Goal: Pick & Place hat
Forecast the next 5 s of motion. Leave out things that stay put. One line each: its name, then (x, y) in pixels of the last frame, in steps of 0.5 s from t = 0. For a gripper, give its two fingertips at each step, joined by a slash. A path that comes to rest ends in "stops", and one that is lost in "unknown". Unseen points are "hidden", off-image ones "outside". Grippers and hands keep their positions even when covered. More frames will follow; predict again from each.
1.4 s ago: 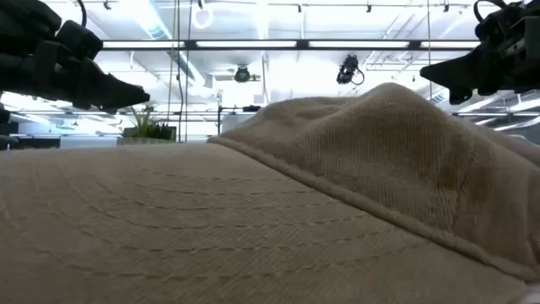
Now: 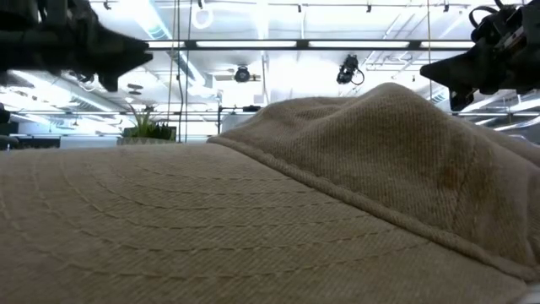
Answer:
dark green cap: hidden hidden hidden hidden hidden hidden (381, 49) (427, 78) (485, 115) (518, 140) (516, 148)
robot's left gripper: (153, 56)/(149, 46) (158, 38)/(155, 29) (169, 50)/(168, 42) (170, 51)/(170, 41) (182, 69)/(181, 61) (185, 101)/(185, 94) (186, 105)/(185, 99) stops
robot's right gripper: (421, 72)/(421, 72) (427, 15)/(427, 17) (367, 21)/(366, 29) (320, 128)/(317, 130) (314, 170)/(310, 168) (311, 167)/(311, 167) (340, 60)/(340, 60) (463, 43)/(462, 44) (502, 118)/(501, 118) (498, 119)/(497, 119) (465, 140)/(460, 140)

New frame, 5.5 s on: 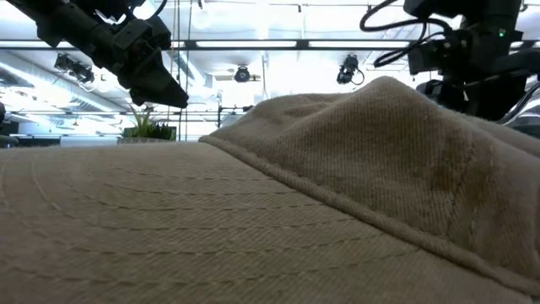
robot's left gripper: (186, 106)/(186, 100) (202, 94)/(203, 87) (228, 132)/(230, 131) (223, 173)/(224, 176) (228, 163)/(228, 163) (275, 94)/(275, 94) (312, 103)/(312, 103) (329, 129)/(329, 129) (333, 135)/(337, 140) (297, 85)/(302, 92) (239, 35)/(241, 34)
robot's right gripper: (464, 147)/(444, 145) (398, 71)/(386, 73) (384, 78)/(376, 80) (388, 81)/(382, 84) (398, 85)/(391, 88) (404, 88)/(398, 92) (406, 89)/(399, 92) (405, 89)/(398, 92) (404, 89)/(398, 92) (376, 97)/(375, 94) (332, 107)/(339, 106)

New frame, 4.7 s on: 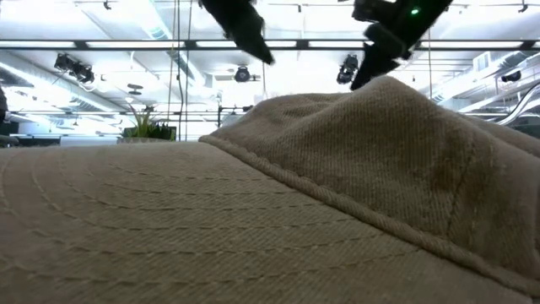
robot's left gripper: (266, 58)/(269, 62) (233, 42)/(234, 42) (213, 50)/(213, 50) (195, 43)/(195, 43) (196, 42)/(196, 42) (195, 43)/(195, 43) (191, 40)/(191, 40) (150, 104)/(149, 104) (150, 125)/(141, 119) (150, 176)/(130, 178) (201, 147)/(200, 147)
robot's right gripper: (350, 88)/(356, 87) (330, 136)/(336, 133) (338, 153)/(338, 152) (357, 105)/(357, 105) (349, 144)/(349, 144) (357, 160)/(357, 159) (350, 131)/(349, 125) (348, 115)/(346, 111) (321, 101)/(320, 101) (315, 113)/(314, 113) (257, 87)/(261, 92)

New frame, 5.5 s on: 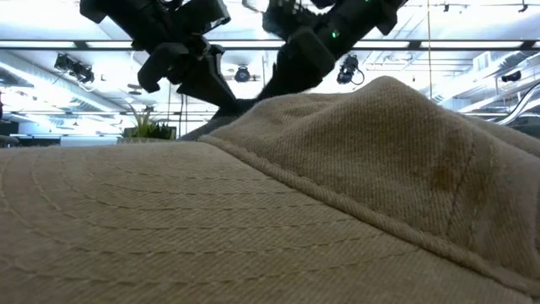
dark gray cap: (238, 137) (240, 142) (320, 109) (406, 80) (494, 67) (500, 67) (510, 73) (528, 93) (529, 117) (530, 136) (531, 138)
robot's left gripper: (238, 107)/(238, 107) (243, 106)/(242, 108) (233, 99)/(236, 106) (230, 104)/(232, 111) (224, 112)/(229, 117) (220, 115)/(227, 120) (217, 118)/(224, 122) stops
robot's right gripper: (253, 108)/(254, 108) (261, 124)/(261, 124) (314, 83)/(314, 83) (416, 65)/(417, 65) (461, 56)/(463, 57) (481, 16)/(483, 17) outside (480, 71)/(489, 74) (491, 46)/(503, 61) outside outside

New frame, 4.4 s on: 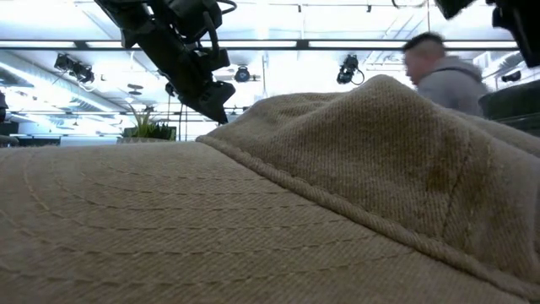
dark gray cap: (530, 135) (531, 138) (532, 140) (532, 140) (537, 150) (533, 148) hidden hidden hidden hidden hidden
robot's left gripper: (218, 120)/(225, 123) (217, 120)/(224, 123) (217, 120)/(225, 123) (217, 120)/(225, 123) (217, 120)/(224, 123) (217, 120)/(224, 124) (217, 120)/(224, 124) (217, 120)/(224, 124) (217, 120)/(224, 124) (230, 127)/(235, 128) (232, 111)/(226, 101)
robot's right gripper: outside/(538, 69) outside (534, 102)/(533, 102) outside outside outside outside outside outside (474, 63)/(471, 80) (411, 53)/(399, 76)

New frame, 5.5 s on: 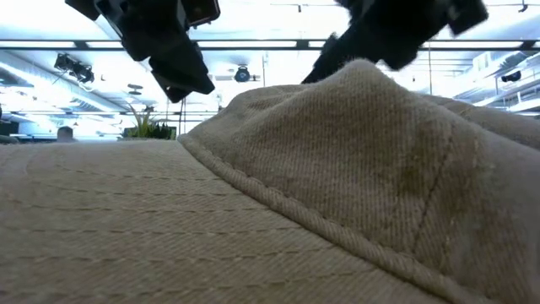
tan baseball cap: (282, 199) (285, 195) (283, 203) (299, 137) (331, 104) (341, 140) (337, 157) (336, 160) (337, 162) stops
robot's left gripper: (211, 91)/(204, 76) (218, 88)/(211, 75) (222, 92)/(217, 81) (222, 92)/(217, 81) (225, 94)/(221, 84) (227, 95)/(224, 86) (229, 97)/(227, 89) (229, 98)/(227, 89) (231, 97)/(228, 89) (231, 100)/(229, 93) (229, 101)/(227, 95)
robot's right gripper: (320, 70)/(301, 92) (309, 188)/(290, 196) (291, 188)/(290, 189) (322, 64)/(322, 64) (344, 61)/(344, 61) (345, 100)/(345, 100) (347, 134)/(346, 133) (353, 139)/(351, 134) (332, 106)/(338, 109) (327, 159)/(334, 157) (346, 129)/(346, 128)

